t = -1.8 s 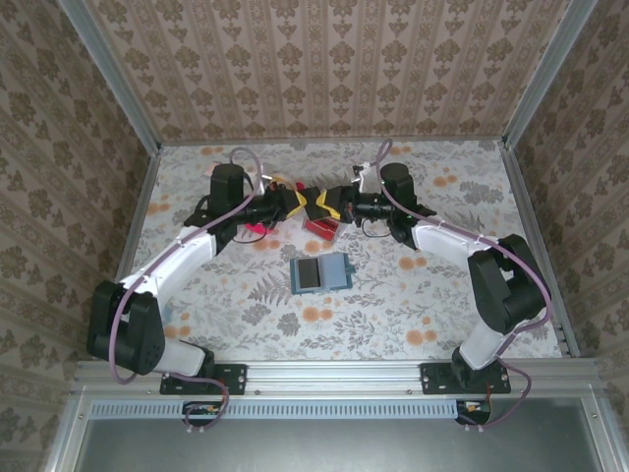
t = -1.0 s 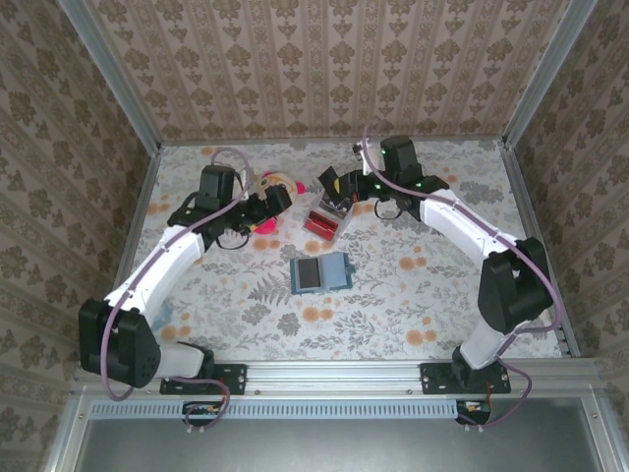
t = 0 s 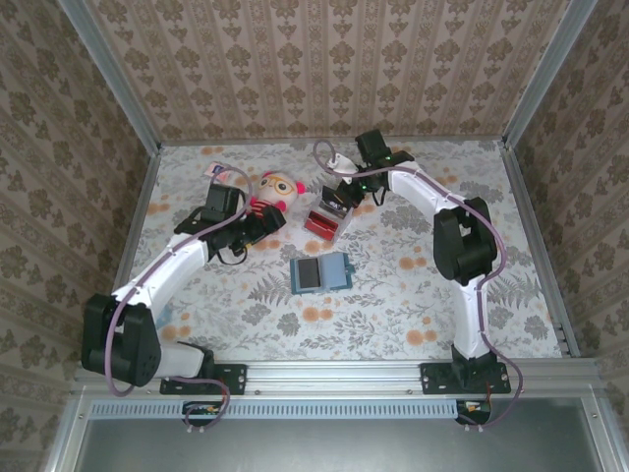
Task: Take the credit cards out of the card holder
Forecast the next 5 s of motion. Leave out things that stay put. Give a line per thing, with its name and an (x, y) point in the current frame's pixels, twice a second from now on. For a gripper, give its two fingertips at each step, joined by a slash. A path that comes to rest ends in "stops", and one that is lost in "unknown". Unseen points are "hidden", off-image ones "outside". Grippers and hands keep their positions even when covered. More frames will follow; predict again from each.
robot's left gripper: (254, 240)/(280, 223) (256, 242)/(282, 224) (259, 253)/(286, 237) (272, 258)/(292, 247) (290, 267)/(298, 262) (295, 269)/(299, 267) stops
robot's right gripper: (337, 195)/(337, 194) (337, 198)/(340, 193) (342, 199)/(357, 196) (325, 250)/(339, 253) (321, 266)/(328, 268) (316, 267)/(321, 268) (318, 272)/(323, 272) (318, 272)/(321, 272) (323, 275)/(324, 275) (318, 278)/(322, 279) (316, 280)/(320, 281)

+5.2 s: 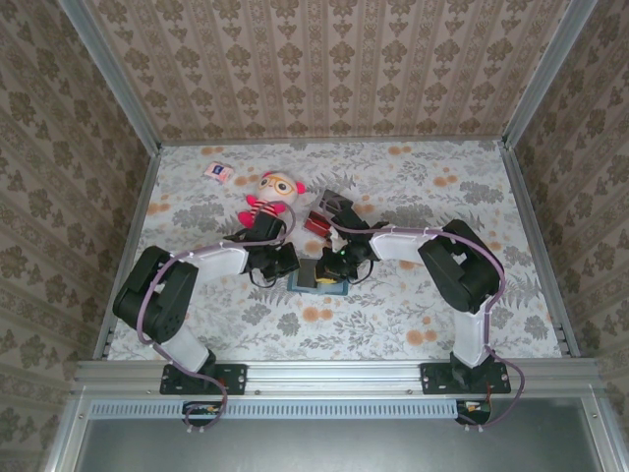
robot's right gripper: (316, 280)/(319, 280) (316, 277)/(320, 279) (320, 276)/(320, 276) (327, 271)/(327, 272) (322, 276)/(327, 277) stops

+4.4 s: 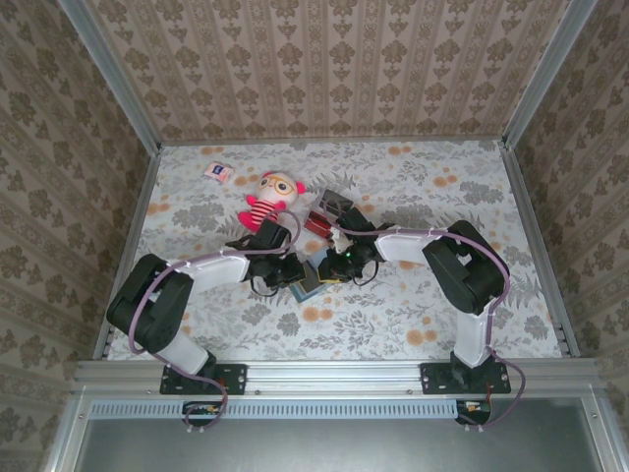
dark grey credit card: (308, 276) (309, 275) (310, 274) (312, 273) (314, 272) (317, 270) (320, 267) (332, 247) (329, 198) (333, 192) (335, 196)
robot's left gripper: (299, 279)/(302, 278) (299, 278)/(303, 276) (296, 277)/(302, 275) (300, 278)/(303, 277) (300, 278)/(303, 277) (300, 278)/(303, 277) (300, 278)/(303, 277) (290, 278)/(299, 274) (251, 265)/(281, 252) (243, 267)/(274, 254) (243, 272)/(273, 257)
robot's right gripper: (319, 280)/(323, 281) (321, 281)/(322, 281) (325, 277)/(325, 277) (325, 276)/(326, 277) (329, 275)/(330, 275) (321, 275)/(329, 275) (328, 271)/(328, 271) (341, 252)/(341, 252) (340, 203)/(340, 203) (343, 193)/(343, 193) (344, 196)/(345, 195)

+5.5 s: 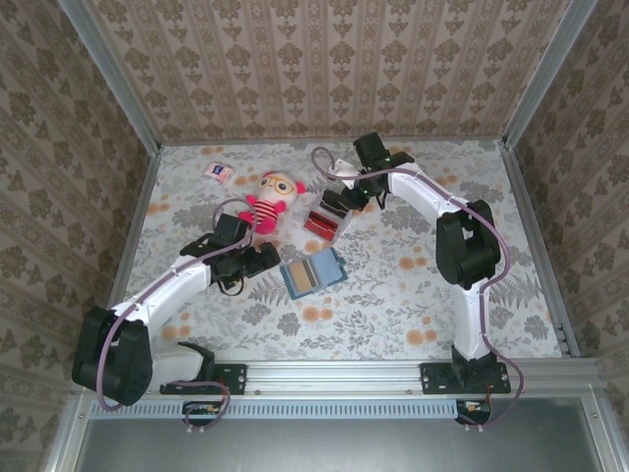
robot's left gripper: (242, 276)/(272, 261) (252, 275)/(282, 261) (276, 272)/(293, 263) (288, 271)/(298, 265) (290, 277)/(299, 272) (290, 280)/(299, 276) (289, 280)/(299, 275) (290, 277)/(297, 274) (292, 278)/(299, 275) (295, 277)/(302, 274) (297, 276)/(304, 273)
robot's right gripper: (343, 202)/(346, 198) (341, 197)/(351, 189) (322, 252)/(333, 250) (324, 267)/(335, 267) (326, 271)/(337, 273) stops

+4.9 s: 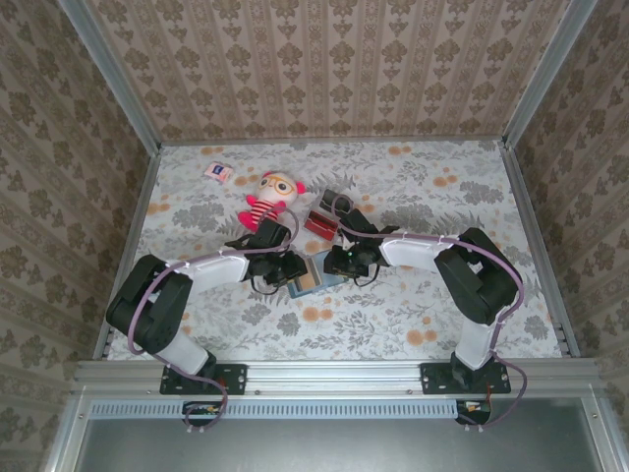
gold credit card: (304, 275) (304, 275) (304, 275) (304, 275) (304, 275) (304, 275) (304, 275) (304, 275) (308, 273) (315, 271) (322, 270)
robot's left gripper: (297, 276)/(304, 273) (300, 276)/(307, 272) (296, 277)/(305, 272) (292, 281)/(302, 276) (293, 281)/(302, 276) (291, 279)/(300, 274) (291, 278)/(299, 274) (293, 278)/(300, 275) (298, 275)/(305, 271) (308, 270)/(316, 266) (319, 266)/(335, 257)
robot's right gripper: (327, 271)/(337, 273) (327, 272)/(337, 274) (327, 272)/(337, 274) (327, 272)/(337, 274) (327, 272)/(337, 274) (327, 272)/(337, 274) (327, 272)/(337, 274) (328, 272)/(337, 274) (327, 272)/(337, 274) (332, 273)/(344, 275) (350, 260)/(367, 264)

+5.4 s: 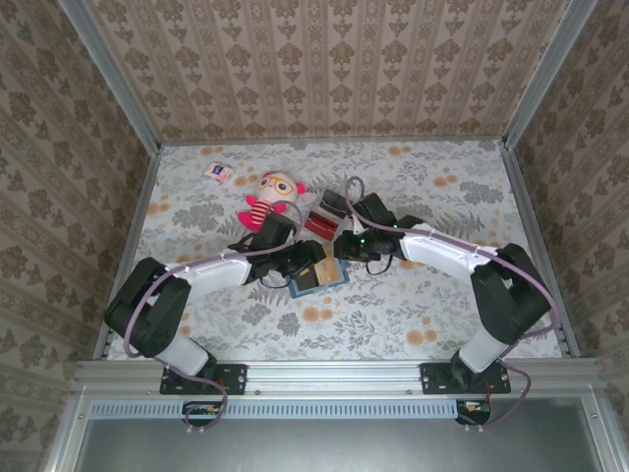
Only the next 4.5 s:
gold credit card: (327, 269) (328, 268) (327, 268) (327, 268) (327, 267) (318, 257) (306, 245) (305, 232) (313, 218) (318, 207)
robot's left gripper: (311, 266)/(324, 257) (310, 268)/(317, 263) (313, 270)/(320, 265) (314, 271)/(318, 268) (316, 268)/(317, 267) (306, 268)/(306, 268) (289, 255)/(289, 254) (297, 222)/(297, 222) (297, 217)/(297, 217) (259, 249)/(281, 230)
robot's right gripper: (336, 253)/(345, 254) (333, 266)/(340, 266) (334, 266)/(339, 267) (334, 266)/(338, 267) (334, 266)/(338, 266) (334, 266)/(339, 266) (326, 243)/(343, 248) (309, 216)/(317, 225) (313, 215)/(313, 216) (328, 202)/(329, 202)

